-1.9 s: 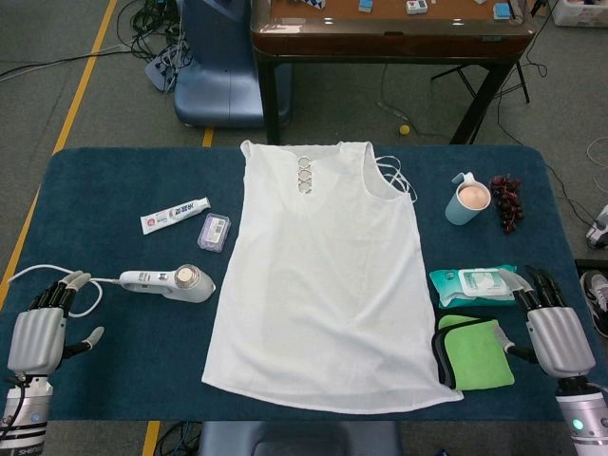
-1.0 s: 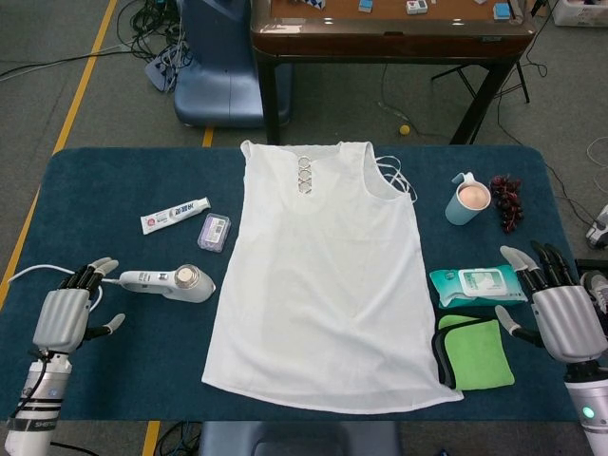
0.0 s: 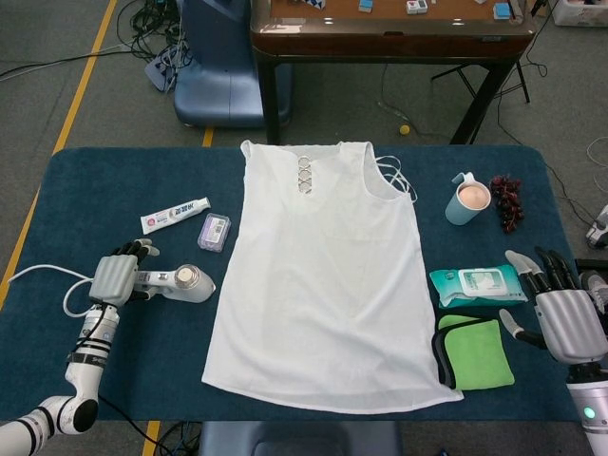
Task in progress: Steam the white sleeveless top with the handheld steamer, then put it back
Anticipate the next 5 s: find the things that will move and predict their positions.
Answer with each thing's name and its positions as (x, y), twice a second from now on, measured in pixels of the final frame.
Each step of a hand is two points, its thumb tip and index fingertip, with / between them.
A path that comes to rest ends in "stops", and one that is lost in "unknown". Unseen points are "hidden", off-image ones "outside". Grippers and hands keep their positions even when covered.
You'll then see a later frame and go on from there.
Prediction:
white handheld steamer: (172, 283) (172, 283) (175, 277) (179, 271) (188, 268) (219, 279) (244, 288) (253, 294) (252, 285) (246, 272) (255, 292)
left robot hand: (157, 289)/(158, 253) (155, 283)/(158, 257) (159, 279)/(157, 263) (164, 275)/(160, 258) (175, 273)/(169, 254) (203, 281)/(198, 261) (228, 288)/(226, 268) (240, 292)/(241, 272) (241, 284)/(239, 264) (235, 274)/(233, 254) (244, 293)/(244, 274)
right robot hand: (502, 311)/(506, 252) (503, 312)/(509, 253) (502, 311)/(508, 254) (491, 316)/(494, 258) (451, 330)/(443, 276) (411, 333)/(386, 299) (396, 340)/(369, 315) (393, 342)/(366, 318) stops

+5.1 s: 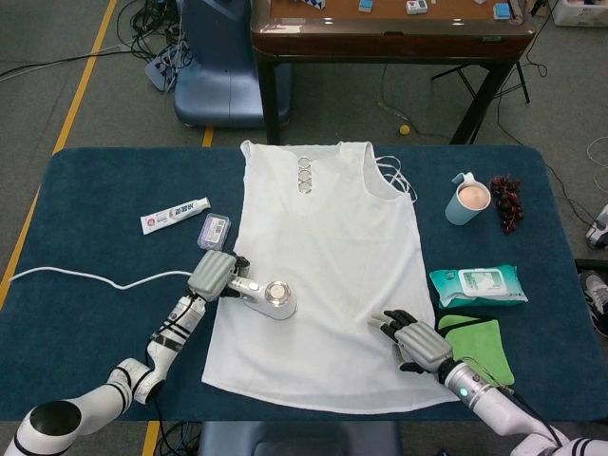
white handheld steamer: (257, 295) (259, 322) (238, 319) (221, 293) (242, 267) (250, 261) (258, 270) (266, 294) (263, 319) (257, 318) (244, 292)
left robot hand: (245, 295)/(245, 276) (247, 320)/(250, 299) (223, 317)/(228, 297) (207, 291)/(209, 272) (230, 268)/(228, 248) (242, 261)/(239, 241) (249, 270)/(248, 250) (253, 292)/(256, 272) (250, 316)/(255, 295) (244, 314)/(249, 294) (231, 290)/(234, 270)

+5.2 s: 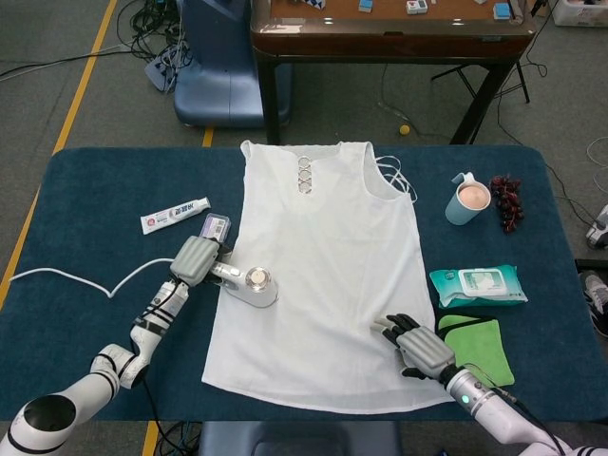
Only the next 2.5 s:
white handheld steamer: (237, 281) (217, 261) (202, 263) (179, 277) stops
left robot hand: (224, 280)/(227, 260) (205, 261)/(204, 241) (188, 264)/(186, 244) (165, 278)/(164, 258) (165, 279)/(170, 250) (161, 280)/(164, 217)
right robot hand: (397, 351)/(371, 327) (397, 351)/(371, 327) (396, 348)/(369, 323) (396, 337)/(369, 306) (409, 328)/(385, 293) (417, 319)/(394, 283)

